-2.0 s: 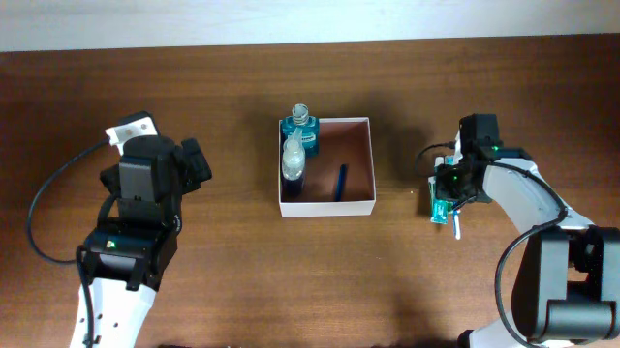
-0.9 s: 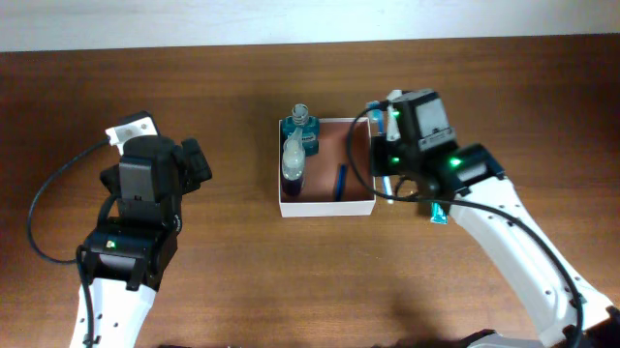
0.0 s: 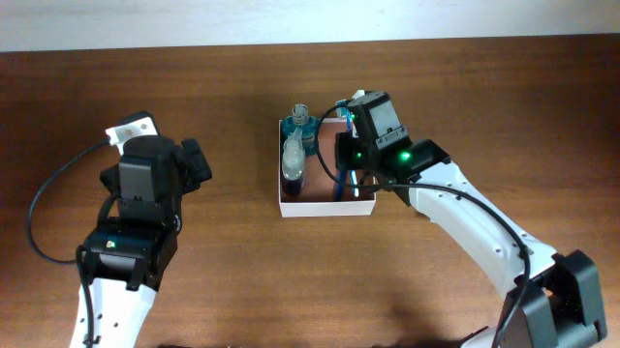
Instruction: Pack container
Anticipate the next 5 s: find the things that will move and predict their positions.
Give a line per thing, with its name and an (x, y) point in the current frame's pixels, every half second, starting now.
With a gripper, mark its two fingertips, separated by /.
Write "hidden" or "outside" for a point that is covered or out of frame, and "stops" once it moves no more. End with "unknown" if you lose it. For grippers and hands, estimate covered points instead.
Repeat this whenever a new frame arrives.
blue and white toothbrush: (350, 150) (347, 162) (343, 171) stops
teal toothpaste tube: hidden hidden (439, 197) (439, 197) (438, 197) (438, 196) (439, 183) (396, 160) (359, 158) (337, 168) (321, 175)
dark blue razor: (341, 183) (335, 186) (328, 189) (328, 189) (328, 189) (328, 189) (328, 189) (328, 189) (331, 191) (334, 195) (337, 198)
robot's right gripper: (345, 144)/(346, 144) (341, 146)/(356, 145) (410, 161)/(426, 163) (432, 186)/(448, 188) (429, 191)/(448, 194) (431, 192)/(440, 193) (439, 197)/(440, 197) (399, 154)/(399, 154) (349, 153)/(349, 153) (339, 152)/(341, 152) (330, 165)/(374, 157)

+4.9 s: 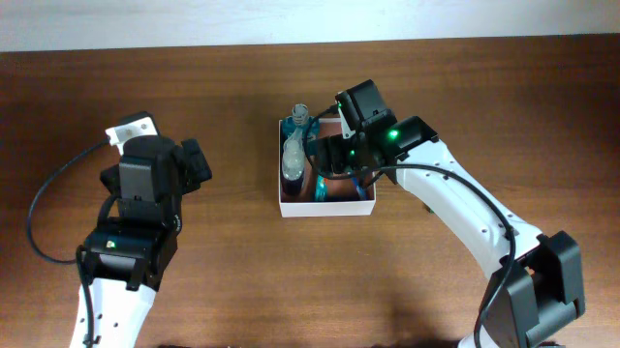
green soap box: hidden (444, 193) (444, 193) (444, 193) (442, 194) (442, 195) (430, 171) (381, 152) (347, 154) (341, 159) (337, 160)
robot's right gripper: (321, 159)/(363, 151) (380, 170)/(426, 169) (421, 181)/(467, 187) (428, 187)/(471, 195) (423, 196)/(455, 197) (434, 197)/(446, 197) (420, 183)/(432, 184) (371, 154)/(382, 153) (336, 159)/(347, 156) (335, 164)/(347, 161) (333, 166)/(344, 163)

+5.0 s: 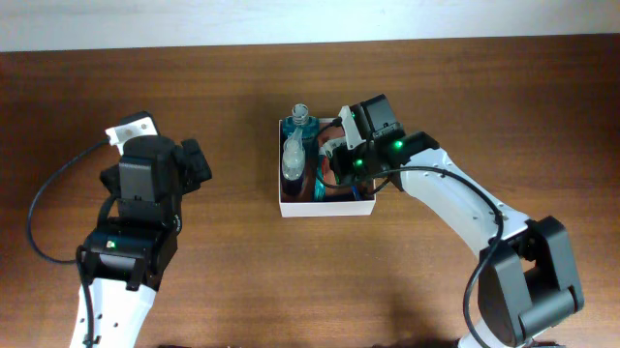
blue and white toothbrush: (349, 170) (358, 169) stops
robot's right gripper: (333, 166)/(344, 163) (320, 170)/(359, 161) (357, 183)/(403, 167) (450, 282)/(502, 250) (453, 309)/(504, 279) (455, 306)/(508, 278) (484, 259)/(546, 248) (448, 203)/(504, 197) (433, 207)/(483, 205) (430, 214)/(480, 210) (430, 214)/(480, 210)

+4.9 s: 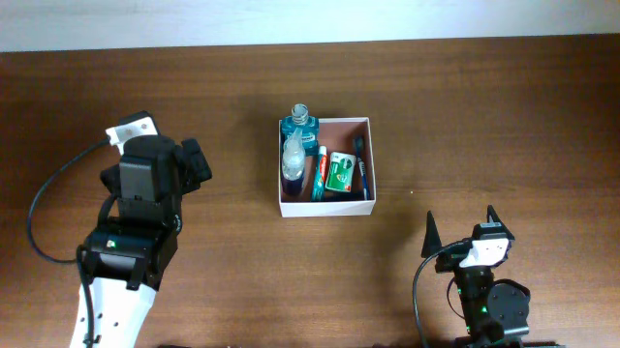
robot's left gripper: (132, 163)/(186, 143) (132, 163)/(186, 143) (128, 164)/(184, 144) (72, 212)/(134, 185) (74, 280)/(132, 250) (111, 270)/(162, 245) (132, 222)/(179, 206) (144, 224)/(189, 210) (142, 228)/(190, 215) (142, 225)/(195, 218) (142, 224)/(196, 218)

